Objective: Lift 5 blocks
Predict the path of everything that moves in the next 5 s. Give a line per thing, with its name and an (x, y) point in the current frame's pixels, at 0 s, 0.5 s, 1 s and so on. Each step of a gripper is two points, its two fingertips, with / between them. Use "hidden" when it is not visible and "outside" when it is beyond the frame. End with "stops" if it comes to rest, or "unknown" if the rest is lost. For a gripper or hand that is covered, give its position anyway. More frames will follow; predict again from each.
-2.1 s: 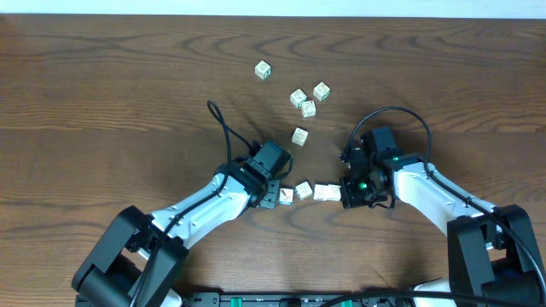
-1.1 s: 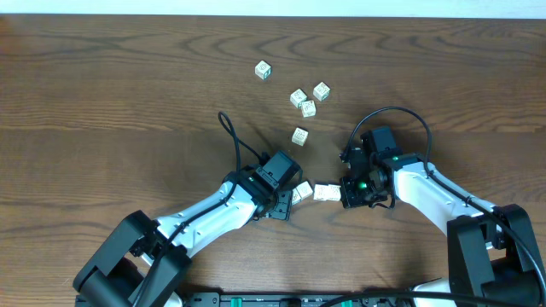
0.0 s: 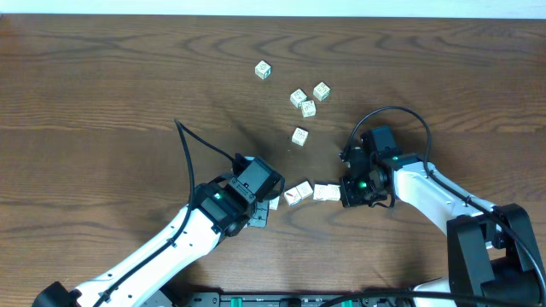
robot's left gripper: (239, 204)/(253, 205) (233, 208)/(249, 208) (235, 205)/(253, 205) (242, 212)/(246, 212) (255, 225)/(256, 225) (267, 217)/(268, 217) (271, 211)/(273, 211) (269, 209)/(279, 209) (263, 215)/(276, 215) stops
robot's right gripper: (342, 196)/(342, 196) (337, 192)/(337, 192) (339, 191)/(339, 191) (348, 208)/(348, 208) (347, 206)/(347, 206) (347, 206)/(347, 206) (347, 206)/(347, 206) (344, 204)/(344, 204) (335, 206)/(335, 206) (332, 206)/(332, 206) (338, 197)/(338, 197)

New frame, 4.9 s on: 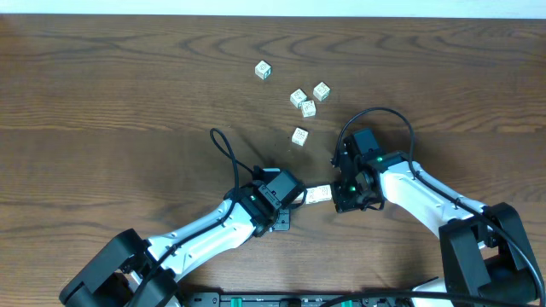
robot's left gripper: (262, 215)/(276, 215) (262, 215)/(276, 215) (263, 215)/(276, 215) (250, 203)/(270, 204) (207, 181)/(228, 176) stops
robot's right gripper: (340, 202)/(340, 202) (332, 197)/(332, 197) (332, 200)/(332, 200) (337, 173)/(337, 173) (310, 161)/(310, 161) (288, 162)/(288, 162) (285, 174)/(285, 174) (287, 179)/(287, 179) (288, 183)/(288, 183) stops

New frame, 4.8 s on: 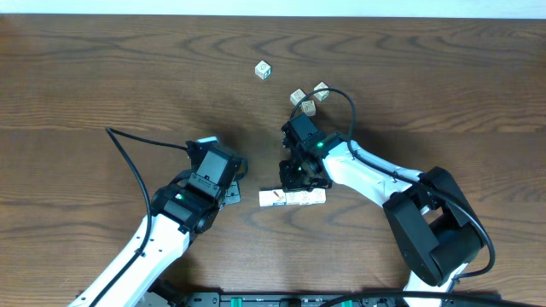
robot's left gripper: (205, 183)/(226, 179) (205, 183)/(226, 179) (205, 183)/(225, 179) (208, 178)/(225, 175) (217, 185)/(223, 184) (222, 188)/(229, 187) (224, 190)/(230, 189) (235, 193)/(236, 193) (238, 196)/(240, 196) (247, 199)/(249, 199) (245, 200)/(247, 200)
robot's right gripper: (290, 185)/(290, 185) (289, 184)/(289, 184) (314, 164)/(314, 164) (344, 181)/(344, 181) (329, 193)/(329, 193) (325, 194)/(325, 194) (327, 201)/(327, 201) (322, 200)/(322, 200) (321, 200)/(321, 200) (321, 200)/(321, 200) (316, 199)/(316, 199)

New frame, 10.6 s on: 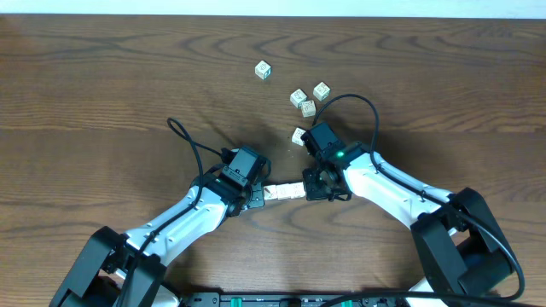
white picture block: (298, 190) (299, 190) (299, 188) (299, 185) (299, 184) (299, 184) (300, 183) (301, 181) stops
white picture block: (311, 189) (311, 189) (311, 187) (312, 184) (313, 183) (313, 182) (314, 181) (315, 179) stops
robot's right gripper: (314, 190)/(314, 190) (315, 191)/(315, 191) (316, 189)/(316, 189) (316, 186)/(316, 186) (316, 184)/(316, 184) (316, 184)/(316, 184) (317, 184)/(317, 184) (318, 181)/(318, 181) (318, 181)/(318, 181) (320, 176)/(320, 176) (323, 180)/(323, 180)

